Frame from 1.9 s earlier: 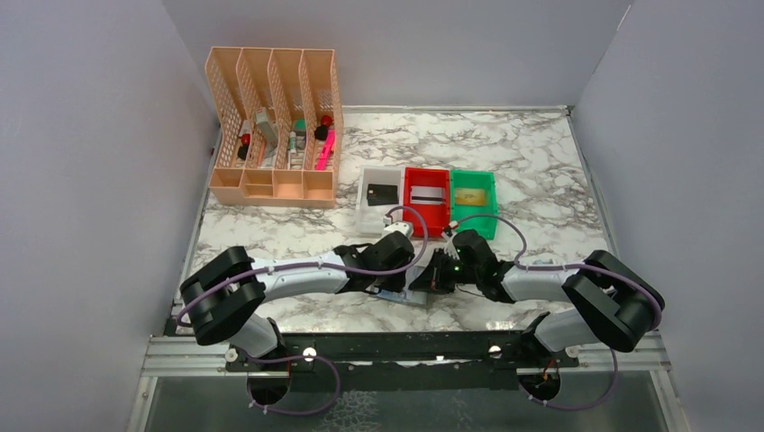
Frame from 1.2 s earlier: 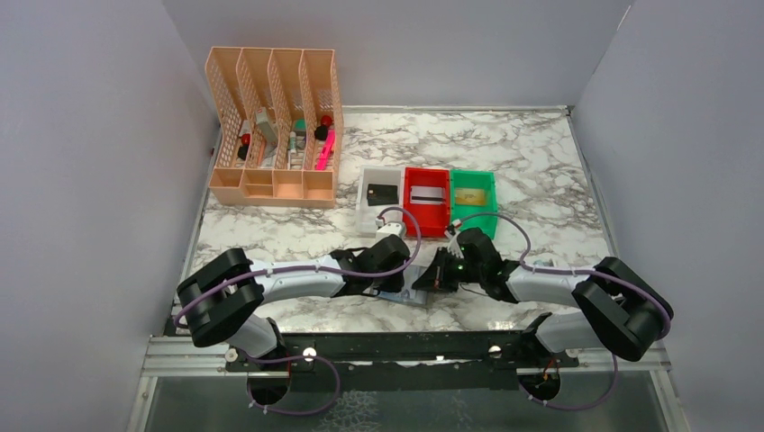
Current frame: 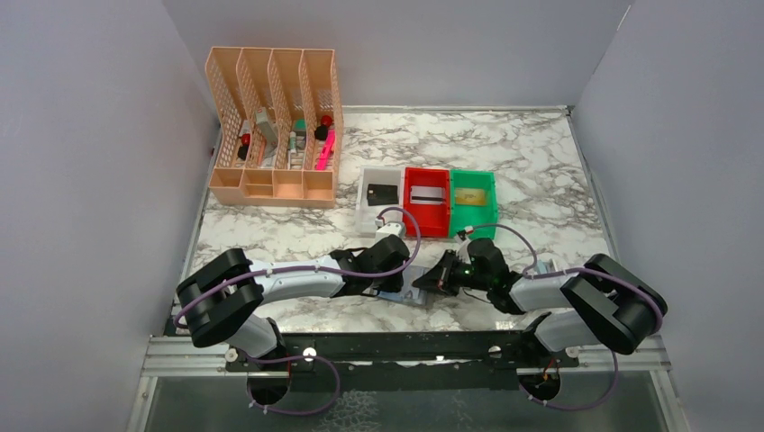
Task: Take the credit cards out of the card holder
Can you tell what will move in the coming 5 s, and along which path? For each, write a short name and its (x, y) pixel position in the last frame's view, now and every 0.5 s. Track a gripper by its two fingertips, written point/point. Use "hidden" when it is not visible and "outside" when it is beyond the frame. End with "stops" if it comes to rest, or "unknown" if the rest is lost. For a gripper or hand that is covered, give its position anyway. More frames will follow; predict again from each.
silver credit card: (414, 284) (422, 271) (430, 257) (431, 233) (427, 203) hidden hidden hidden hidden (430, 195) (430, 195)
robot's left gripper: (395, 282)/(402, 283) (388, 283)/(396, 284) (383, 278)/(395, 280) (382, 277)/(398, 281) (388, 277)/(404, 281) (383, 281)/(400, 285) (380, 281)/(398, 285) (379, 281)/(396, 285) (379, 281)/(396, 285) (386, 283)/(401, 287) (371, 268)/(390, 269)
robot's right gripper: (415, 284)/(415, 284) (425, 282)/(425, 282) (430, 262)/(430, 262) (446, 231)/(446, 231) (437, 191)/(437, 191) (433, 186)/(433, 186) (432, 186)/(432, 186) (432, 192)/(433, 190) (432, 191)/(437, 186) (428, 181)/(435, 178) (395, 261)/(398, 260)

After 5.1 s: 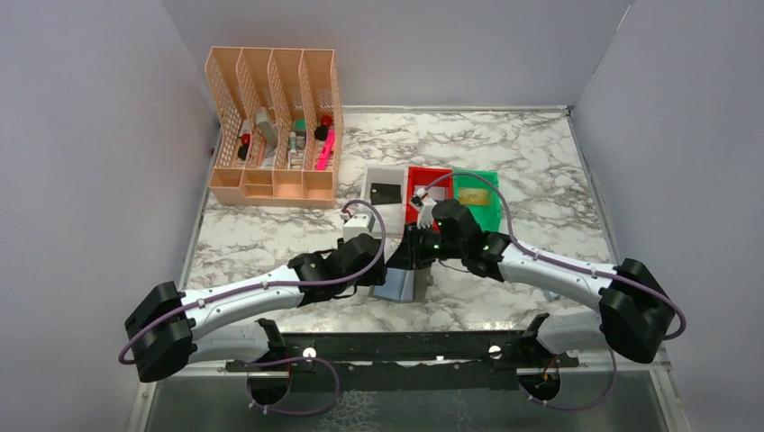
grey-blue card holder: (399, 283) (398, 282) (398, 282) (396, 282) (400, 282) (407, 285) (408, 286) (409, 286) (413, 287) (419, 288) (424, 288)
robot's left gripper: (367, 268)/(386, 270) (354, 270)/(376, 270) (348, 267)/(369, 266) (343, 270)/(365, 268) (352, 276)/(375, 276) (366, 276)/(388, 277) (382, 279)/(404, 282) (388, 286)/(409, 289) (394, 286)/(412, 288) (401, 284)/(418, 286) (409, 285)/(424, 288)
robot's right gripper: (388, 263)/(391, 262) (384, 281)/(395, 277) (382, 281)/(398, 277) (391, 275)/(393, 274) (392, 277)/(392, 277) (405, 282)/(405, 282) (409, 280)/(409, 280) (410, 280)/(410, 280) (410, 280)/(410, 280) (412, 281)/(418, 282) (438, 282)/(442, 284)

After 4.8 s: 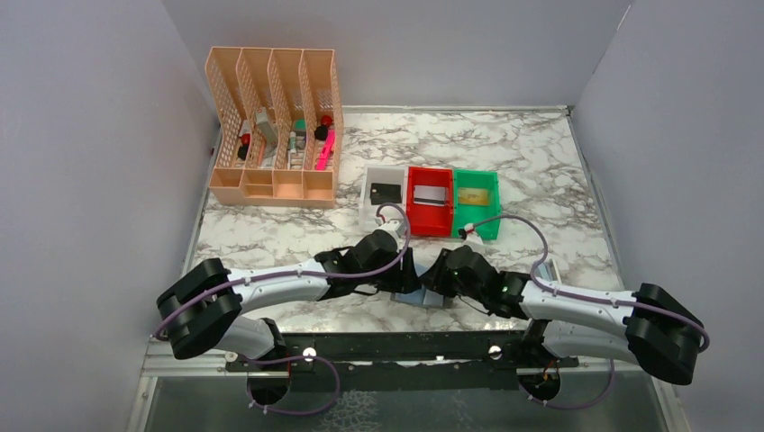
robot's left gripper: (406, 283)/(421, 286) (415, 286)/(430, 288) (431, 288)/(444, 291) (440, 286)/(456, 289) (443, 296)/(455, 299) (438, 296)/(449, 298) (425, 285)/(439, 289) (410, 280)/(426, 284) (409, 282)/(425, 286) (415, 282)/(430, 286) (427, 287)/(441, 291)
robot's right gripper: (420, 278)/(427, 280) (446, 284)/(449, 285) (442, 283)/(444, 284) (460, 285)/(463, 288) (473, 280)/(475, 282) (455, 281)/(456, 281) (447, 280)/(448, 280) stops

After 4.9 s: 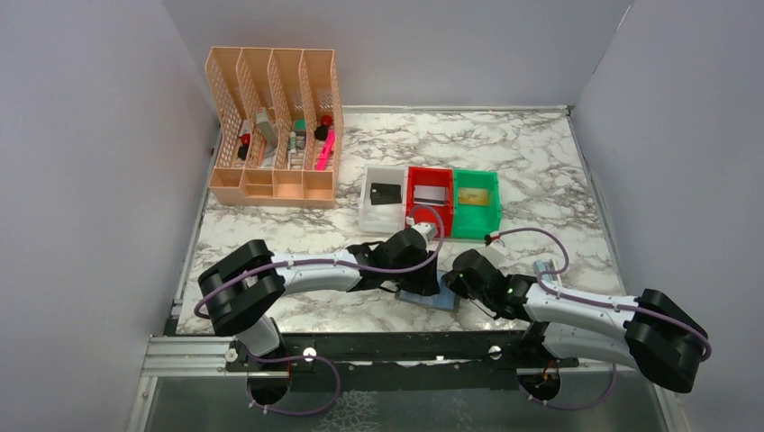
robot's left gripper: (425, 287)/(439, 291) (438, 292)/(453, 296) (439, 296)/(451, 299) (439, 298)/(451, 302) (437, 297)/(451, 302) (418, 279)/(438, 287) (411, 283)/(431, 290) (414, 286)/(433, 293) (421, 287)/(440, 294) (435, 287)/(452, 295) (448, 296)/(463, 304)
robot's right gripper: (445, 278)/(446, 278) (450, 281)/(452, 282) (465, 277)/(466, 278) (453, 273)/(455, 273) (453, 284)/(455, 285) (452, 283)/(453, 283) (451, 282)/(452, 283) (451, 282)/(452, 283) (451, 282)/(452, 283) (451, 282)/(453, 283) (469, 280)/(472, 282)

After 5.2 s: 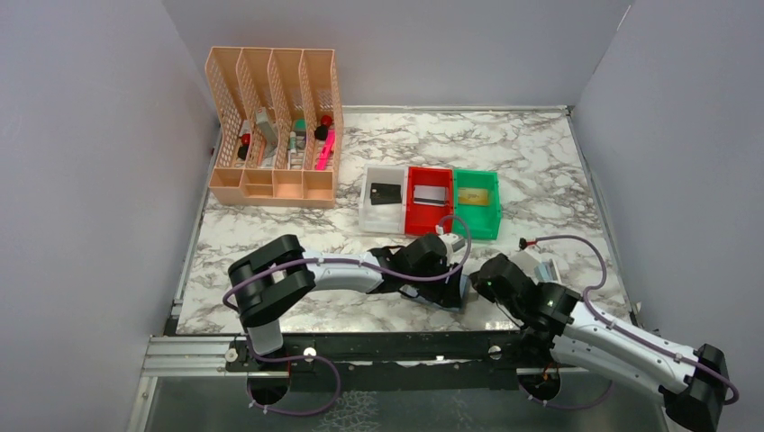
robot's left gripper: (447, 298)/(461, 305) (432, 280)/(449, 287) (405, 273)/(425, 280) (402, 269)/(422, 275) (406, 274)/(423, 279) (406, 277)/(420, 281) (408, 278)/(418, 281) (409, 279)/(418, 280) (409, 279)/(418, 280) (406, 279)/(420, 282) (417, 286)/(429, 290)
robot's right gripper: (471, 276)/(474, 277) (449, 279)/(451, 279) (433, 286)/(437, 287) (432, 284)/(436, 285) (428, 281)/(429, 282) (424, 283)/(424, 283) (423, 284)/(426, 285) (426, 285)/(426, 285) (435, 283)/(435, 283) stops

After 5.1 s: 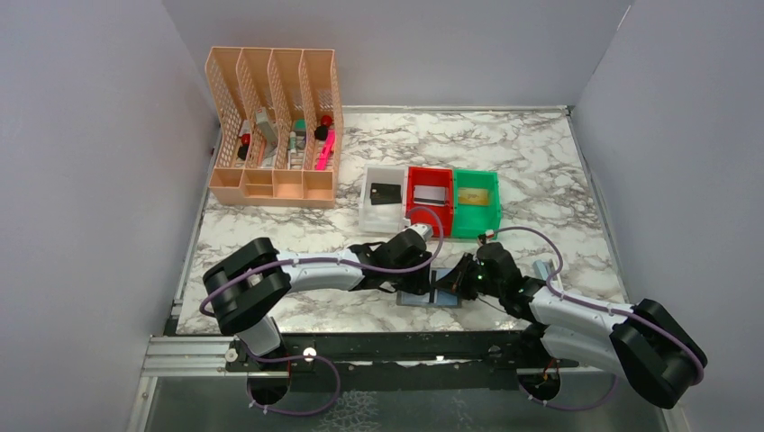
grey card with black stripe: (426, 285) (426, 285) (427, 285) (428, 285) (428, 285) (429, 285) (436, 280) (440, 271) (440, 260) (435, 227) (431, 192)
robot's left gripper: (418, 286)/(429, 289) (419, 287)/(429, 290) (419, 287)/(429, 290) (419, 287)/(429, 290) (420, 287)/(428, 290) (419, 288)/(428, 290) (417, 287)/(426, 290) (407, 280)/(423, 286) (369, 239)/(395, 242) (317, 224)/(353, 225) (304, 232)/(341, 234)
robot's right gripper: (436, 284)/(437, 285) (434, 285)/(436, 286) (433, 287)/(435, 288) (435, 286)/(435, 286) (437, 287)/(439, 288) (436, 287)/(436, 287) (447, 281)/(447, 281) (448, 271)/(448, 271) (446, 261)/(446, 261) (440, 227)/(440, 227) (435, 194)/(435, 194)

